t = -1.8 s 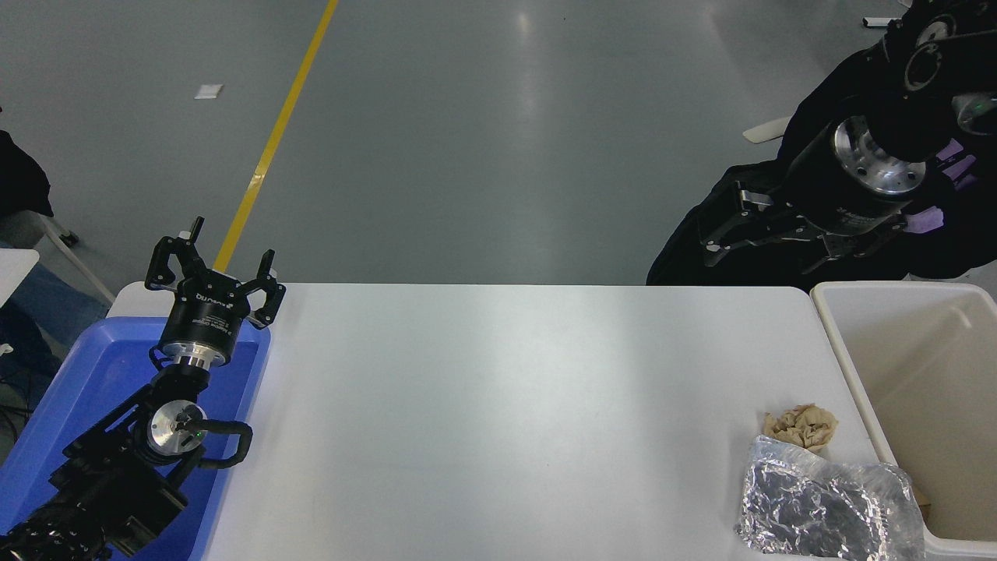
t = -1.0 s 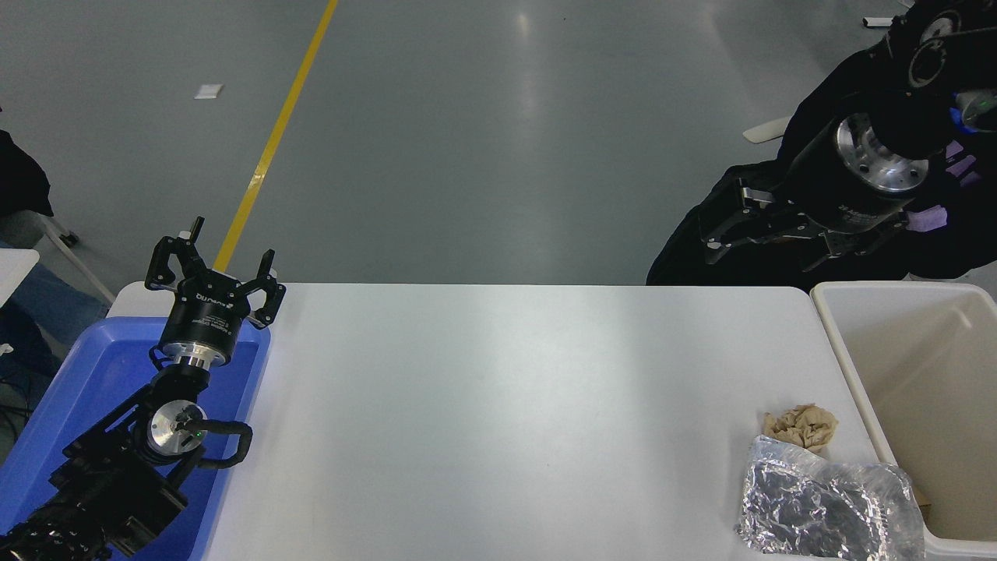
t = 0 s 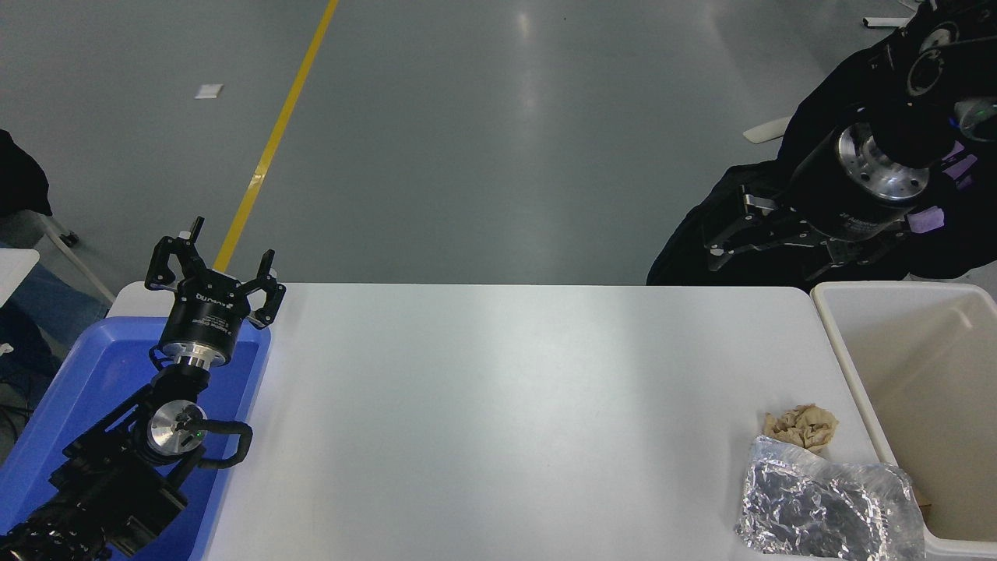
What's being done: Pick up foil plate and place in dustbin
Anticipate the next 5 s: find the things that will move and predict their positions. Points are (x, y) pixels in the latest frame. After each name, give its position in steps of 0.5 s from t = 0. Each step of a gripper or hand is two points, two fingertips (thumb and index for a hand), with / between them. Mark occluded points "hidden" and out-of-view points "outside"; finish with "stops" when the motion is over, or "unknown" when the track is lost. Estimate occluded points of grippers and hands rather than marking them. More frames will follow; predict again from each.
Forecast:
silver foil plate: (829, 505) (829, 505) (829, 505) (829, 505) (829, 505) (829, 505) (829, 505) (823, 501) (820, 497) (819, 500) (805, 432)
human hand on the right: outside outside (834, 107)/(821, 129) (786, 112)/(760, 137) (759, 123)/(738, 148) (786, 175)/(775, 193) (798, 196)/(790, 212) stops
human hand on the left: outside outside (793, 180)/(789, 182) (793, 121)/(794, 108) (766, 129)/(757, 120) (786, 183)/(772, 177) (795, 204)/(777, 199) stops
robot's right gripper: (720, 263)/(806, 272) (790, 301)/(878, 313) (875, 411)/(962, 418) (899, 472)/(982, 490) (911, 513)/(995, 536) (889, 513)/(966, 535) (876, 526)/(924, 543) (893, 532)/(898, 534) (896, 535)/(896, 535) (902, 540)/(902, 540) (902, 511)/(902, 511)

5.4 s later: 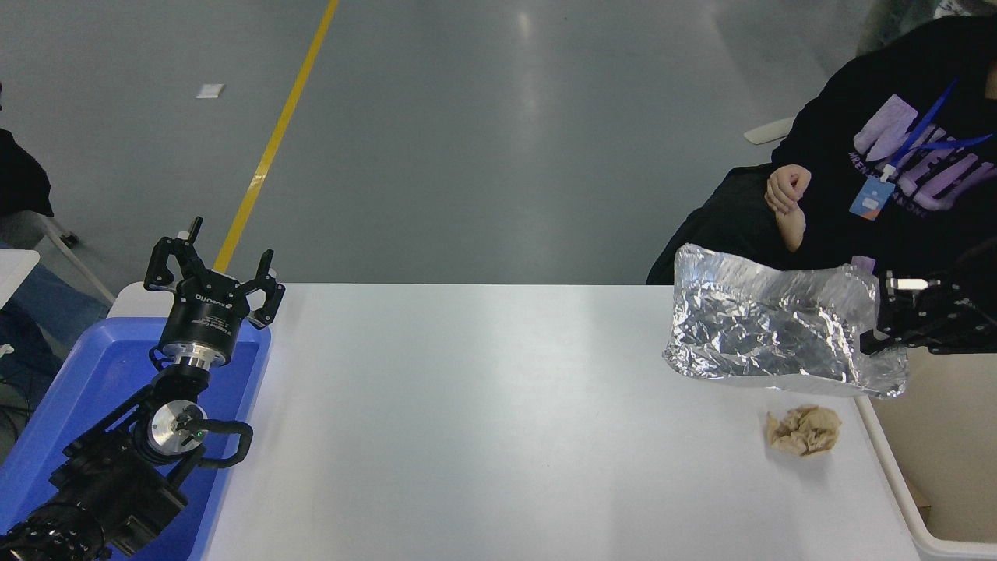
silver foil plate: (785, 321) (816, 267) (839, 261) (905, 277) (959, 302) (970, 324) (971, 343) hidden hidden hidden hidden
far-left human hand: outside outside outside (6, 240)/(16, 249) (11, 237)/(21, 247) (19, 235)/(30, 246) (24, 235)/(35, 245) stops
robot's right gripper: (868, 352)/(868, 352) (917, 276)/(917, 276) (950, 261)/(950, 261) outside outside outside outside outside outside outside (891, 319)/(972, 358)

